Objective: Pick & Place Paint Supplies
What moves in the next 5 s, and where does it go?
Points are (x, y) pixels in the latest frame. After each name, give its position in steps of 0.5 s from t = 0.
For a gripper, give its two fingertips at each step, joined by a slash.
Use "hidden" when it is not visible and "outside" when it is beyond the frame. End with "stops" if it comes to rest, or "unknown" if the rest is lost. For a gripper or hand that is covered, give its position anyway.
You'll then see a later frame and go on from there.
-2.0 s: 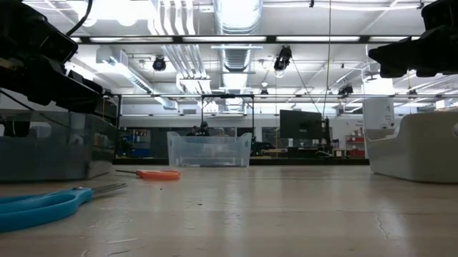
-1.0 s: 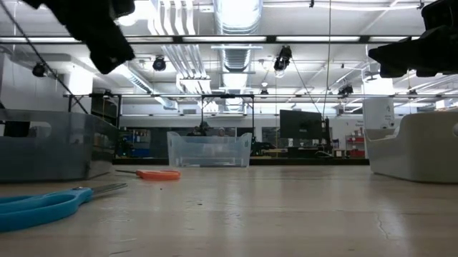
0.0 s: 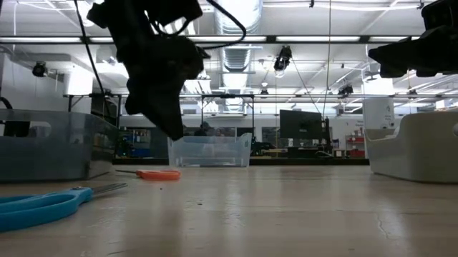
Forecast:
orange-handled scissors: (152, 174) (152, 174) (152, 174) (151, 174) (143, 174) (144, 174) (167, 122) (117, 89) hidden hidden hidden
gray plastic bin: (54, 146) (54, 146) (54, 146) (53, 146) (47, 146) stops
robot's left gripper: (179, 138)/(182, 136) (176, 145)/(178, 140) (159, 167)/(162, 163) (157, 179)/(159, 177) (159, 178)/(159, 178) (166, 172)/(166, 172) (193, 115)/(193, 114) (148, 88)/(148, 88) (91, 85)/(92, 85) (75, 132)/(76, 132) (68, 151)/(82, 150)

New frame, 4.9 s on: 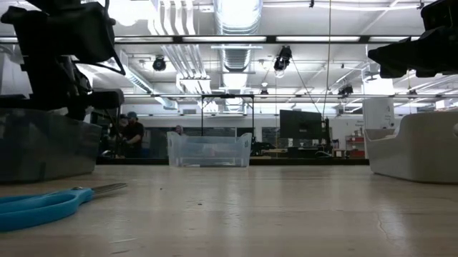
gray plastic bin: (45, 146) (47, 146) (66, 148) stops
robot's left gripper: (70, 152)/(78, 150) (79, 144)/(97, 143) (108, 146)/(121, 145) (133, 103)/(145, 100) (86, 78)/(102, 64) outside/(2, 114) outside outside outside outside outside

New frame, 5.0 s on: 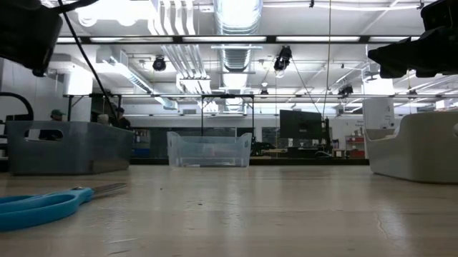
black and red scissors: hidden hidden hidden hidden hidden hidden hidden (46, 74) (64, 79) (88, 96) (86, 119)
robot's left gripper: outside outside outside outside outside outside outside (56, 92)/(70, 89) (92, 80)/(102, 79) (108, 93)/(115, 93) (106, 116)/(113, 116)

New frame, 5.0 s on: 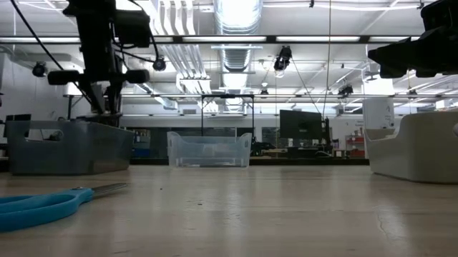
blue-handled scissors: (46, 206) (46, 206) (46, 206) (46, 206) (46, 206) (46, 206) (46, 206) (46, 203) (52, 193) (56, 188) (72, 186)
robot's left gripper: (106, 116)/(113, 116) (98, 136)/(106, 135) (96, 136)/(115, 135) (124, 107)/(143, 101) (102, 111)/(127, 103) (75, 120)/(105, 106) (17, 178)/(58, 164) outside/(34, 207) (33, 184)/(48, 192) (46, 189)/(58, 195) (68, 188)/(70, 188)

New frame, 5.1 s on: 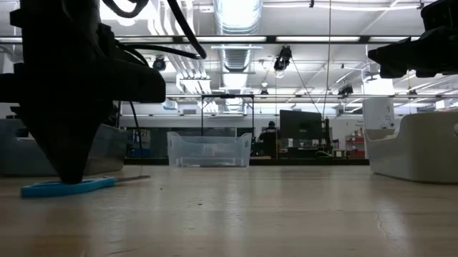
blue-handled scissors: (77, 186) (74, 186) (79, 187) (79, 187) (79, 186) (79, 186) (80, 186) (83, 187) (84, 178) (87, 128) (83, 83)
robot's left gripper: (71, 187)/(72, 187) (74, 181)/(75, 182) (82, 182)/(84, 182) (79, 181)/(89, 182) (85, 169)/(97, 170) (63, 162)/(74, 165) (51, 191)/(62, 194) (56, 195)/(57, 195) (62, 182)/(63, 183) (73, 128)/(75, 128) (64, 73)/(66, 73)

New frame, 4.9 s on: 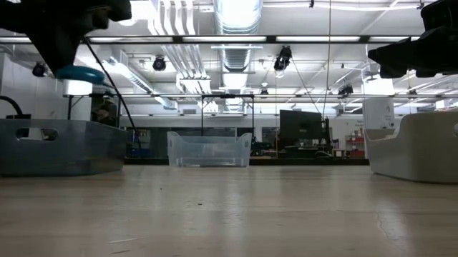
blue-handled scissors: (84, 76) (82, 111) (79, 144) (72, 163) stops
robot's left gripper: (68, 79)/(70, 79) (64, 81)/(66, 81) (56, 130)/(58, 130) (59, 142)/(66, 143) (61, 139)/(75, 141) (139, 76)/(149, 71) (198, 27)/(198, 26) (154, 31)/(154, 31) (121, 40)/(121, 40) (104, 53)/(104, 53) (103, 55)/(103, 55)

